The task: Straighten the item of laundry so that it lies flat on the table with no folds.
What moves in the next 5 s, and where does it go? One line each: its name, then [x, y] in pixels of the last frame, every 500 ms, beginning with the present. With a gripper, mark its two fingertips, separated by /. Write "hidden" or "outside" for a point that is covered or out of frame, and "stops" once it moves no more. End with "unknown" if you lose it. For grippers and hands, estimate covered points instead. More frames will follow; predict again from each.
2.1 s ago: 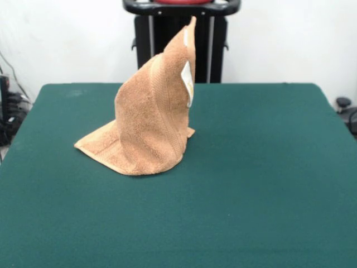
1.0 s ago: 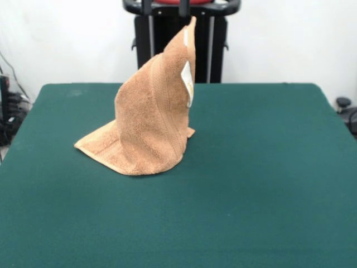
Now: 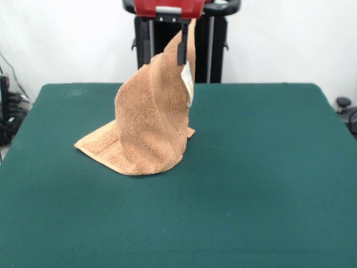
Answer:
gripper: [179, 62]/[153, 61] [181, 81]/[156, 81] [199, 96]/[175, 96] [198, 104]/[173, 103] [188, 102]/[162, 100] [193, 93]/[167, 91] [188, 92]/[162, 89] [184, 91]/[157, 89] [193, 91]/[167, 89] [215, 91]/[189, 89] [213, 92]/[187, 90]

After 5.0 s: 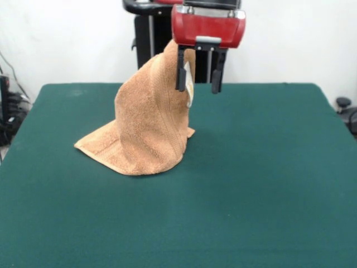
gripper: [213, 92]/[187, 90] [208, 93]/[181, 91] [207, 94]/[180, 92] [208, 94]/[182, 92] [208, 94]/[183, 92] [207, 93]/[182, 90] [201, 92]/[185, 90] [193, 91]/[193, 91] [193, 93]/[184, 92] [200, 94]/[175, 91] [200, 94]/[175, 91]

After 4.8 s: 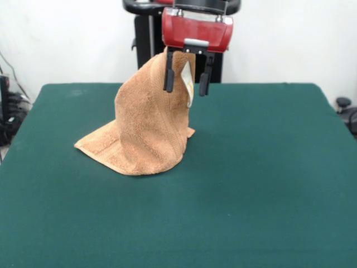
orange towel: [148, 116] [148, 116] [148, 116] [148, 116] [147, 116] [147, 116] [147, 116] [147, 116] [146, 116] [143, 125] [140, 137]
gripper: [200, 94]/[175, 91] [200, 97]/[175, 94] [202, 109]/[179, 107] [202, 114]/[180, 111] [195, 114]/[173, 111] [189, 114]/[168, 111] [191, 115]/[170, 112] [200, 114]/[178, 111] [205, 110]/[184, 107] [204, 106]/[184, 104] [201, 110]/[182, 108]

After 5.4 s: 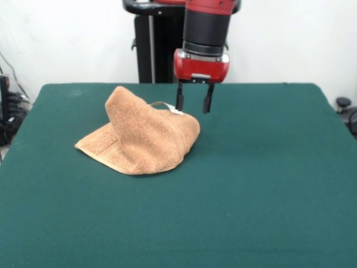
gripper: [204, 112]/[184, 110] [204, 112]/[184, 110] [207, 114]/[188, 112] [218, 122]/[200, 121] [212, 128]/[195, 127] [209, 129]/[192, 128] [209, 129]/[191, 128] [207, 119]/[188, 117] [208, 108]/[187, 106] [208, 107]/[187, 105] [210, 108]/[190, 107]

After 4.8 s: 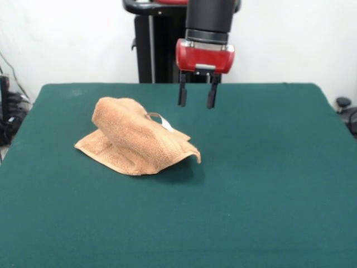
gripper: [208, 107]/[187, 105] [212, 111]/[192, 110] [208, 109]/[188, 107] [183, 93]/[161, 90] [177, 91]/[156, 88] [180, 101]/[160, 99] [180, 109]/[161, 107] [175, 109]/[156, 107] [174, 99]/[155, 97] [163, 87]/[163, 87] [162, 83]/[162, 83]

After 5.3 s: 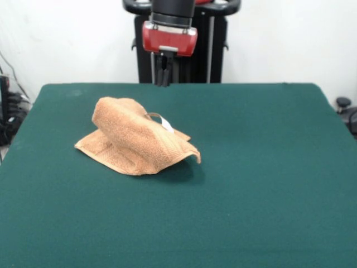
gripper: [164, 85]/[164, 85] [165, 87]/[165, 87] [166, 83]/[166, 83] [163, 68]/[163, 68] [164, 67]/[164, 67] [160, 72]/[160, 72] [162, 83]/[162, 83] [162, 122]/[162, 122] [165, 144]/[165, 144] [170, 159]/[170, 159] [186, 172]/[186, 172]

